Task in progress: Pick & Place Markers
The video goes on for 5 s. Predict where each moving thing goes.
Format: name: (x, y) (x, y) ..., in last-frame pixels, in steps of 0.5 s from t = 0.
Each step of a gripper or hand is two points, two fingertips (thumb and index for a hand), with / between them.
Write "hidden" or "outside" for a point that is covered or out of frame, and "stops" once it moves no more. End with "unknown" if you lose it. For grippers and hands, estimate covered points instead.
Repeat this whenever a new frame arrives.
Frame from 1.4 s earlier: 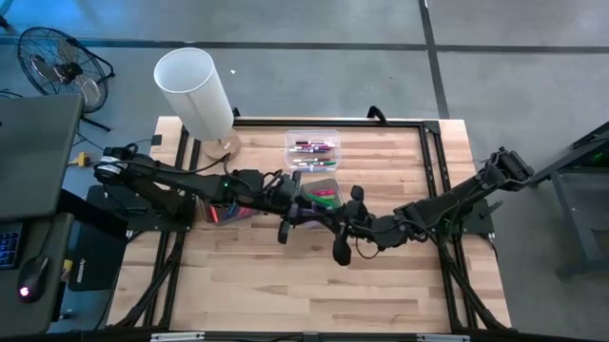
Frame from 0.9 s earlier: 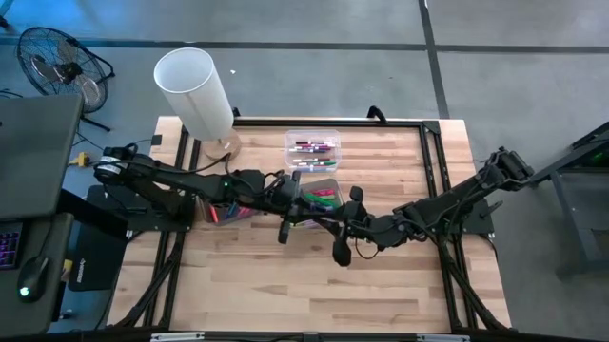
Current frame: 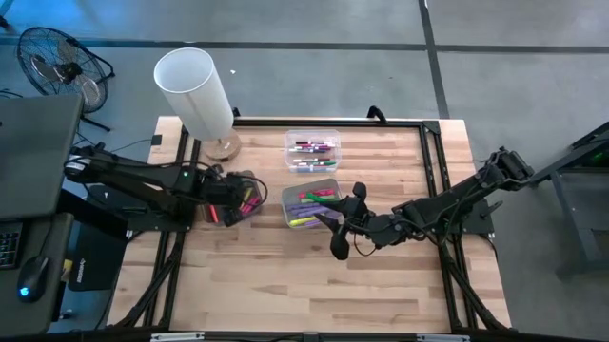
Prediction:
robot's left gripper: (240, 193)/(242, 198) (243, 186)/(246, 194) (249, 204)/(249, 204) (238, 212)/(238, 212) (239, 204)/(239, 204) (242, 195)/(242, 195) stops
robot's right gripper: (315, 214)/(319, 205) (317, 207)/(322, 197) (316, 198)/(322, 189) (316, 195)/(322, 187) (316, 195)/(322, 186) (317, 195)/(322, 188) (325, 209)/(328, 202) (347, 221)/(347, 220) (373, 206)/(373, 206) (384, 197)/(384, 197) (383, 199)/(383, 199)

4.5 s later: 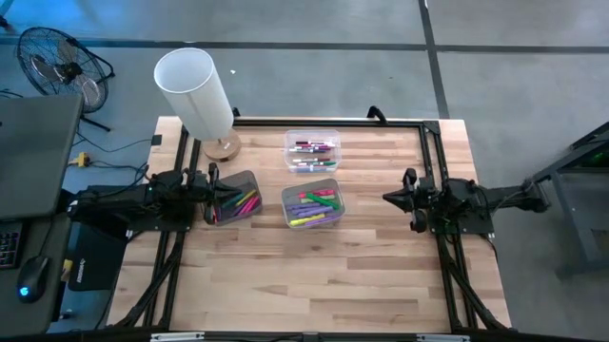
human hand: outside outside outside outside outside outside outside (4, 289)/(21, 268) (8, 283)/(23, 264) (13, 278)/(25, 260) (13, 278)/(27, 260)

